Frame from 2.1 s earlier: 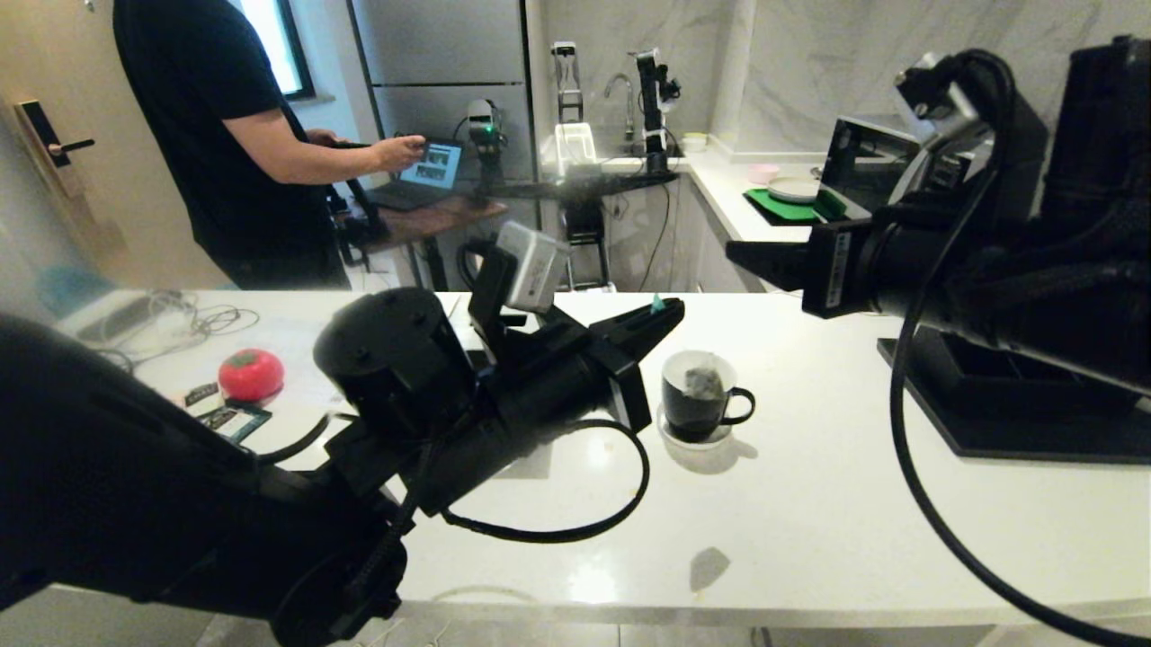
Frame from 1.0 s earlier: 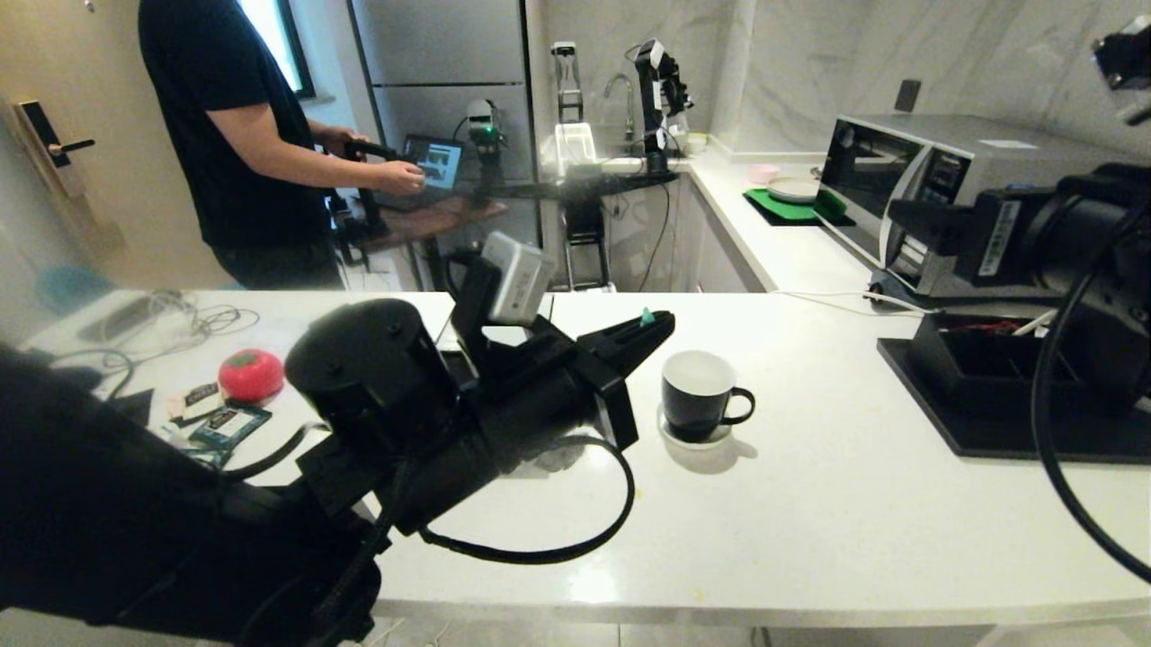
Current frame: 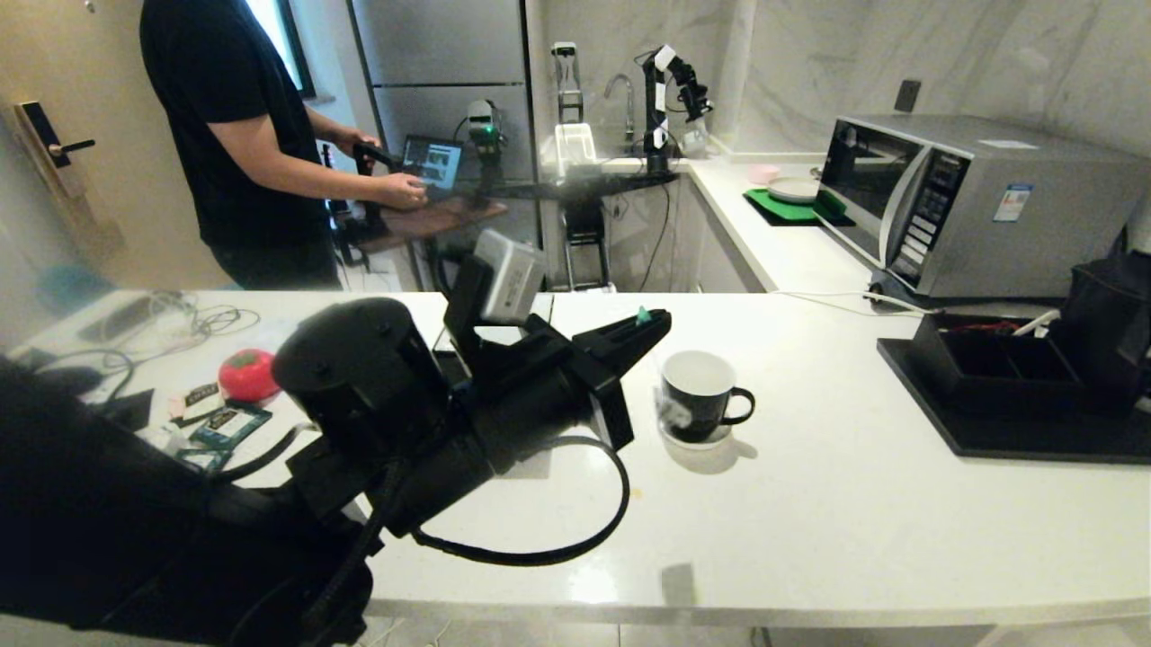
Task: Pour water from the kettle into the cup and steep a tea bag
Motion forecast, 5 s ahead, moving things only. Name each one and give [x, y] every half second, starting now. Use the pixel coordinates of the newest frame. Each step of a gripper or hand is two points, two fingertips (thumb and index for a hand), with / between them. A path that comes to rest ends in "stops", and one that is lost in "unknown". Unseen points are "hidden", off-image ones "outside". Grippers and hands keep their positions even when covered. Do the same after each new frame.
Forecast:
tea bag: [674, 413] [645, 439] [649, 444] [647, 443] [574, 473] hidden [667, 437] [635, 455] [677, 391] [643, 346] [622, 321]
hand on the right: [421, 182]/[426, 190] [428, 182]/[433, 192] [433, 182]/[439, 192] [432, 177]/[439, 188] [433, 162]/[440, 173] [440, 138]/[446, 147] [433, 126]/[439, 137] [402, 131]/[408, 141] [382, 145]/[390, 158] [378, 149]/[385, 162] [378, 159]/[385, 174]
hand on the left: [372, 138]/[378, 151] [375, 138]/[380, 151] [378, 140]/[383, 153] [373, 138]/[379, 151] [361, 135]/[368, 147] [341, 136]/[348, 146] outside outside outside outside outside
robot's left gripper: [663, 310]/[665, 311] [660, 327]/[663, 328] [661, 341]/[663, 342] [657, 348]/[659, 349] [652, 352]/[654, 354] [651, 348]/[653, 349] [659, 351]/[661, 352] [671, 335]/[673, 336] [692, 293]/[694, 293] [674, 243]/[676, 244] [675, 199]/[677, 199]
robot's right gripper: [1134, 236]/[1137, 237] outside outside outside outside outside stops

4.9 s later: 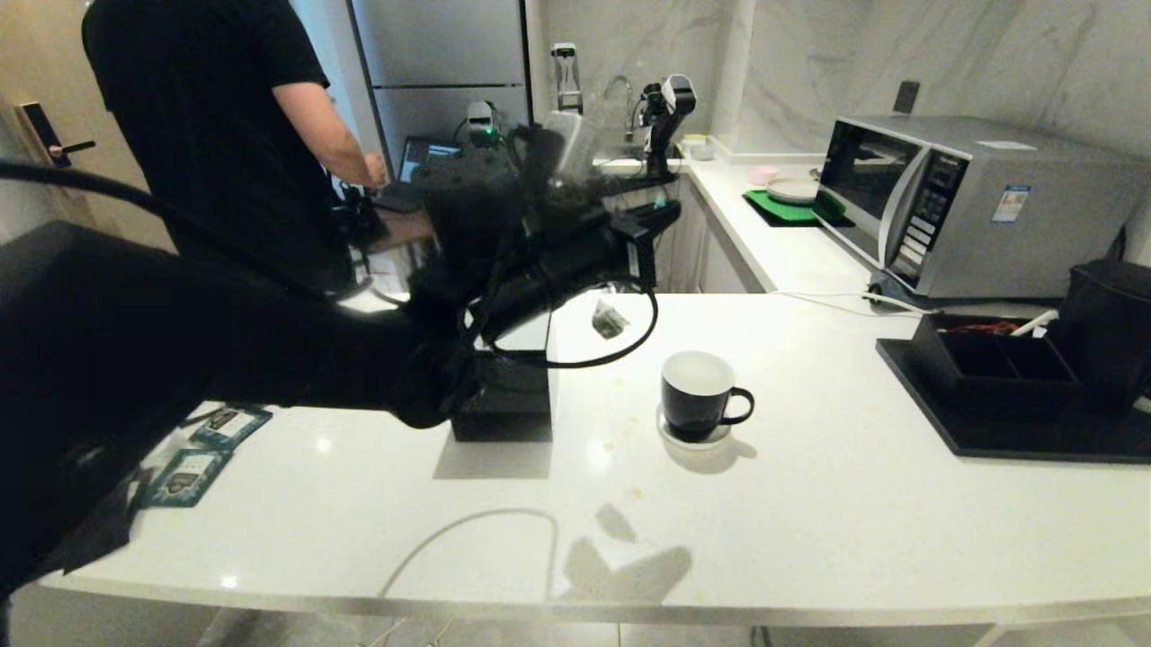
tea bag: [610, 320] [694, 329] [687, 354] [681, 379] [677, 394] [678, 382] [699, 367] [697, 370] [695, 378] [684, 399] [676, 418]
hand on the right: [378, 158]/[385, 173] [383, 167]/[389, 181] [384, 166]/[391, 179] [386, 166]/[392, 178] [379, 183]/[384, 194] [351, 248]/[347, 263] [334, 275]/[333, 289] [304, 229]/[316, 240] [242, 119]/[273, 125] [173, 39]/[184, 28] [119, 10]/[112, 0]
robot's left gripper: [672, 201]/[673, 201] [696, 214]/[698, 215] [709, 252]/[711, 253] [724, 283]/[726, 284] [724, 296]/[726, 297] [725, 281]/[727, 281] [728, 268]/[730, 269] [722, 269]/[723, 270] [719, 290]/[720, 290] [717, 315]/[718, 316] [709, 347]/[710, 348]

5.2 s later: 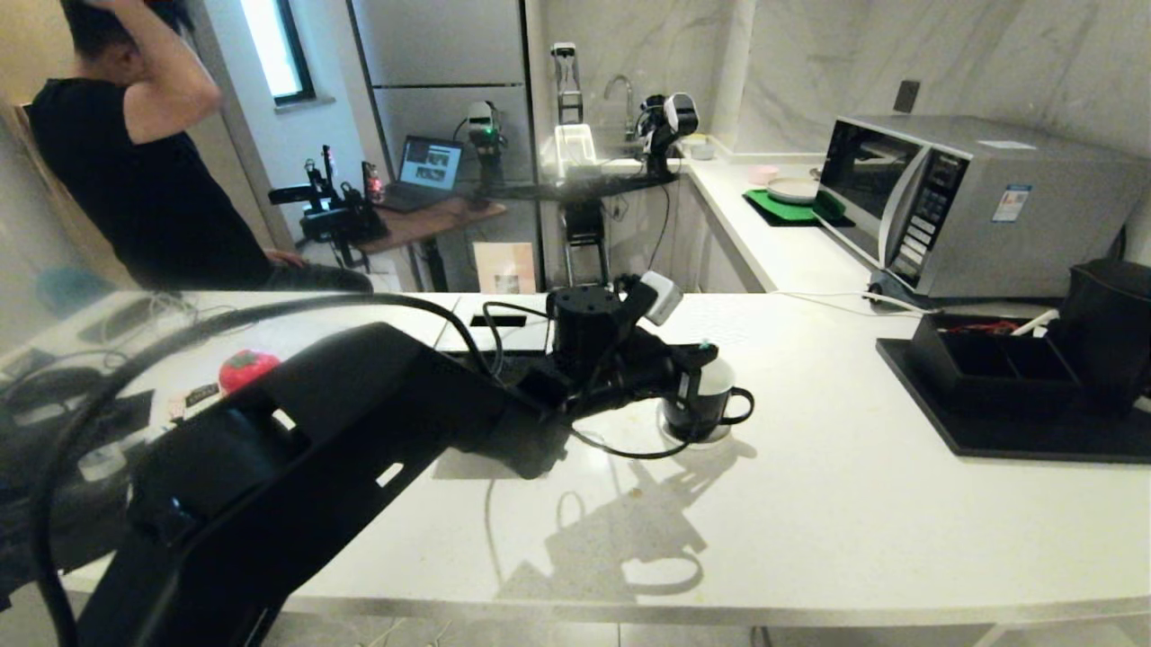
tea bag: [674, 422] [686, 381] [695, 349] [690, 376] [684, 403] [680, 422] [676, 397] [673, 372] [680, 353] [690, 350] [690, 363]
hand on the right: [103, 5]/[94, 0] [117, 6]/[117, 0] [130, 7]/[138, 0] [136, 7]/[148, 0] [143, 7]/[158, 0] [147, 7]/[165, 0] [146, 8]/[165, 0] [144, 9]/[165, 0] [140, 9]/[159, 0] [136, 9]/[154, 0] [116, 15]/[129, 0]
robot's left gripper: [709, 343]/[711, 344] [719, 288]/[721, 289] [727, 241]/[729, 242] [730, 252]/[732, 253] [727, 310]/[728, 311] [721, 343]/[723, 344] [719, 322]/[721, 323] [708, 272]/[710, 273] [712, 247]/[714, 248] [716, 243]/[718, 244] [715, 255]/[717, 256]

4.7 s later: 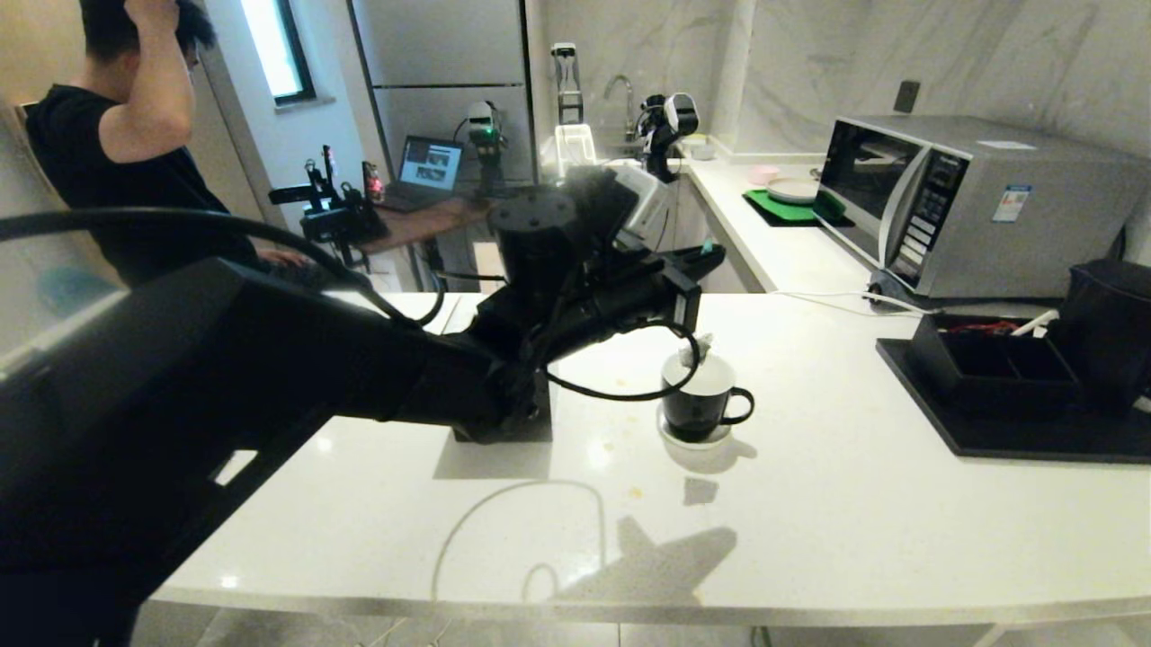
tea bag: [694, 352] [687, 369] [682, 389] [677, 409] [673, 429] hidden [673, 424] [688, 390] [678, 373] [649, 354] [609, 333]
hand on the right: [135, 9]/[153, 0] [106, 17]/[117, 0] [92, 29]/[99, 9] [80, 41]/[81, 20] outside [297, 286]/[306, 293] [290, 274]/[298, 285] outside [336, 275]/[343, 288] [329, 275]/[337, 289] outside
hand on the left: [293, 253]/[311, 264] [291, 253]/[308, 264] [290, 253]/[306, 264] [288, 253]/[304, 264] [288, 252]/[304, 263] [286, 252]/[301, 262] [291, 254]/[306, 265] outside [326, 237]/[329, 248] [319, 242]/[330, 250] outside
robot's left gripper: [716, 244]/[718, 245] [713, 261]/[715, 262] [712, 282]/[714, 283] [712, 317]/[714, 318] [706, 360]/[707, 361] [703, 375]/[704, 376] [704, 354]/[705, 355] [704, 307]/[706, 308] [701, 273]/[703, 274] [684, 236]/[686, 237] [637, 207]/[639, 208]

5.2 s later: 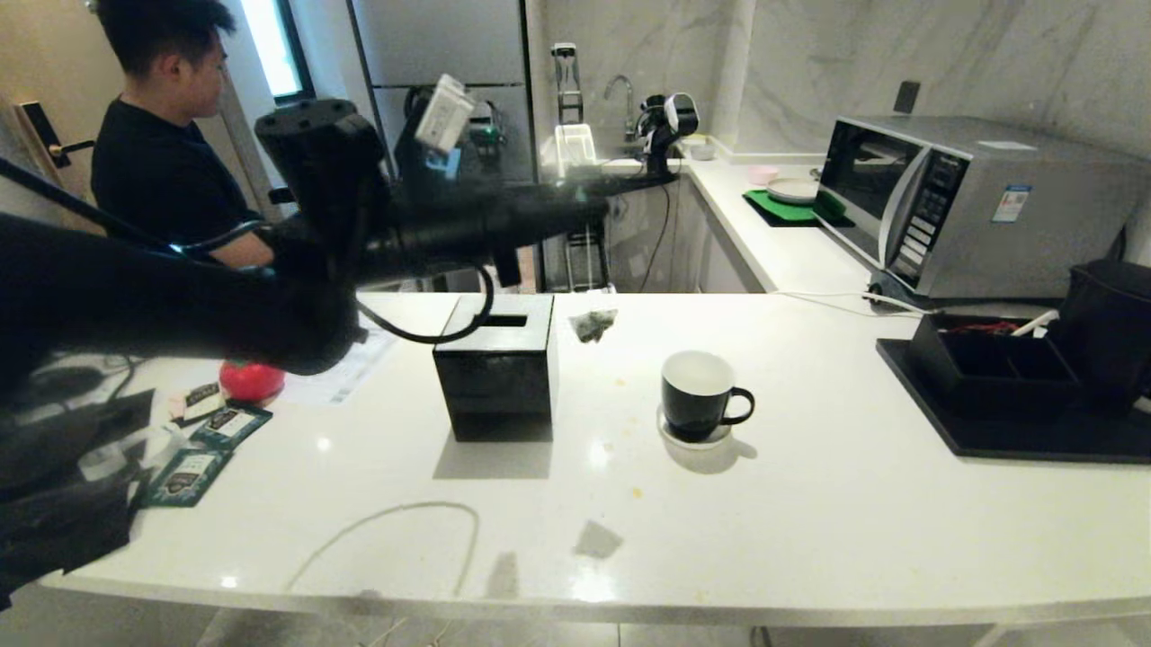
tea bag: [592, 325] [550, 324] [535, 317] [530, 308] [524, 307] [518, 306] [498, 313] [511, 320] [511, 325] hidden hidden
robot's left gripper: [602, 197]/[603, 198] [537, 203]/[537, 204] [524, 204]/[524, 205] [509, 193]/[509, 194] [498, 200]/[498, 201] [496, 205]/[497, 206] [494, 211]/[494, 212] [496, 231]/[497, 231] [499, 250]/[499, 251] [499, 265]/[500, 266] [492, 256]/[505, 276]

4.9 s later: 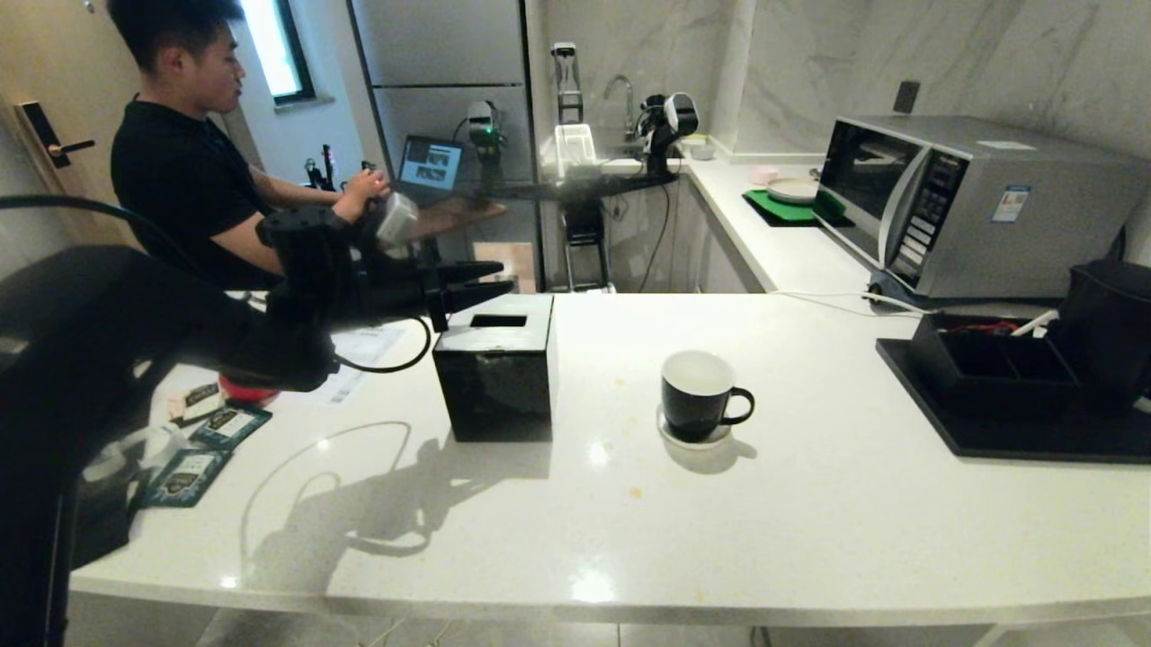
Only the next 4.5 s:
hand on the right: [369, 174]/[385, 176] outside [372, 174]/[388, 180] [373, 174]/[388, 176] [375, 173]/[385, 169] [380, 157]/[387, 149] [385, 137]/[390, 124] [413, 131]/[423, 119] [432, 149]/[448, 145] [435, 149]/[451, 138]
robot's left gripper: [494, 260]/[504, 275] [487, 241]/[505, 271] [456, 208]/[479, 244] [425, 190]/[448, 223] [374, 198]/[376, 199] [284, 212]/[286, 213] [153, 274]/[156, 274] [145, 438]/[148, 439] [32, 587]/[37, 586] outside

